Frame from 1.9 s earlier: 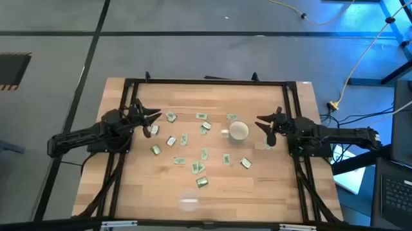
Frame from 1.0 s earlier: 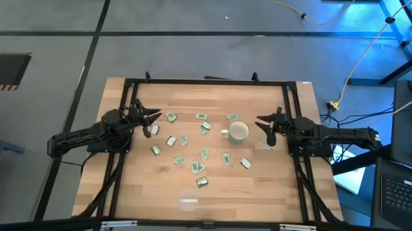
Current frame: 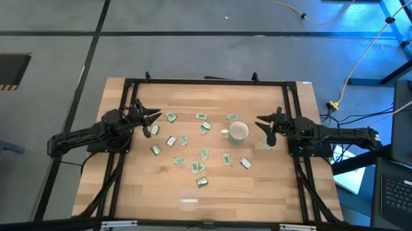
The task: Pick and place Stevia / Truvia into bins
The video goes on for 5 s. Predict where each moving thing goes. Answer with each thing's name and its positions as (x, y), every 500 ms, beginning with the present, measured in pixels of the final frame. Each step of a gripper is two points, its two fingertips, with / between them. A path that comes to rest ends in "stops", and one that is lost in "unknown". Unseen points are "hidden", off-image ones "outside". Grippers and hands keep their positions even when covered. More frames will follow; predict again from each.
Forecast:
robot's right gripper: (255, 122)/(257, 117) (255, 122)/(257, 117) (255, 122)/(257, 117) (255, 122)/(257, 117) (255, 122)/(257, 117) (255, 122)/(257, 117) (263, 113)/(265, 106) (230, 130)/(229, 122) (210, 164)/(207, 158) (204, 180)/(200, 174) (205, 181)/(203, 176)

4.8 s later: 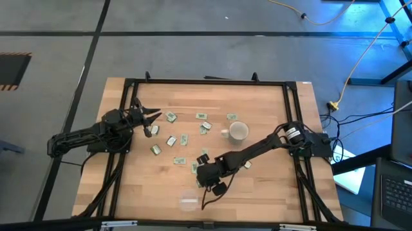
green sweetener packet: (202, 182) (201, 181) (200, 180) (186, 195) (188, 198) stops
robot's right gripper: (205, 181)/(202, 175) (205, 180)/(204, 178) (201, 179)/(201, 178) (189, 192)/(188, 192) (191, 196)/(191, 196) (192, 195)/(192, 195) (193, 196)/(191, 192) (204, 171)/(202, 167) (216, 147)/(216, 143) (215, 115)/(216, 111) (211, 117)/(211, 113)

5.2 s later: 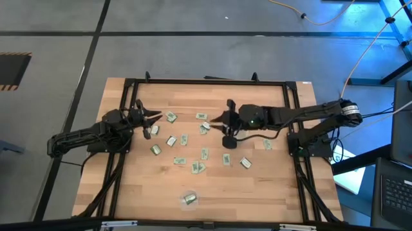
light green sweetener packet: (195, 167) (195, 167) (195, 167) (195, 167) (195, 167) (195, 167) (195, 167) (194, 168) (194, 169) (194, 168) (192, 177)
robot's right gripper: (209, 127)/(210, 123) (207, 156)/(206, 152) (199, 161)/(199, 157) (196, 162)/(196, 160) (194, 163)/(194, 161) (194, 165)/(194, 162) (194, 166)/(194, 161) (195, 165)/(194, 162) (195, 165)/(195, 165) (192, 162)/(192, 162) (189, 174)/(189, 174)

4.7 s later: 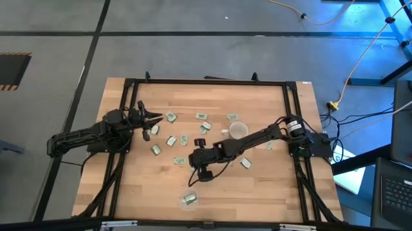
light green sweetener packet: (194, 167) (191, 184) (189, 201) stops
robot's right gripper: (192, 162)/(192, 162) (190, 184)/(190, 184) (189, 196)/(189, 196) (189, 197)/(189, 196) (189, 196)/(188, 194) (197, 173)/(196, 171) (199, 170)/(198, 168) stops

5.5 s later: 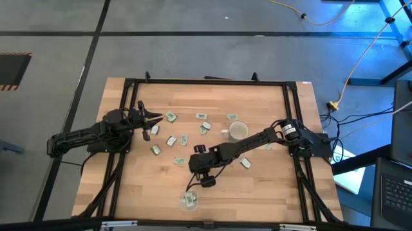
robot's left gripper: (163, 115)/(163, 118) (163, 115)/(163, 118) (163, 115)/(163, 118) (163, 115)/(163, 118) (163, 115)/(163, 118) (163, 116)/(163, 118) (163, 116)/(163, 119) (163, 116)/(163, 119) (166, 130)/(165, 134) (172, 144)/(172, 150) (179, 159)/(177, 164)
robot's right gripper: (195, 170)/(195, 170) (192, 189)/(191, 189) (189, 201)/(189, 200) (189, 201)/(188, 199) (201, 190)/(200, 186) (230, 167)/(230, 164) (235, 169)/(235, 169) (247, 163)/(247, 163) (244, 153)/(244, 153) (242, 150)/(243, 150) (242, 150)/(243, 150)

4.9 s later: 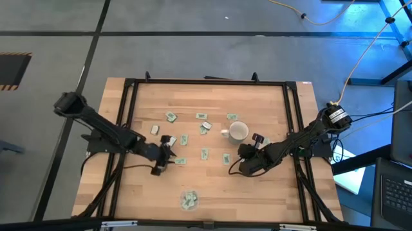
light green sweetener packet: (180, 160) (180, 161) (181, 161) (187, 170) (190, 190) (190, 197) stops
green sweetener packet: hidden hidden (156, 150) hidden (156, 150) (156, 150) hidden hidden hidden hidden (185, 175)
robot's left gripper: (177, 157)/(176, 162) (179, 162)/(178, 167) (177, 163)/(177, 164) (186, 170)/(185, 170) (188, 196)/(188, 196) (188, 195)/(187, 196) (180, 184)/(179, 186) (159, 150)/(159, 153) (156, 150)/(157, 153) (159, 152)/(159, 152) (183, 173)/(183, 173)

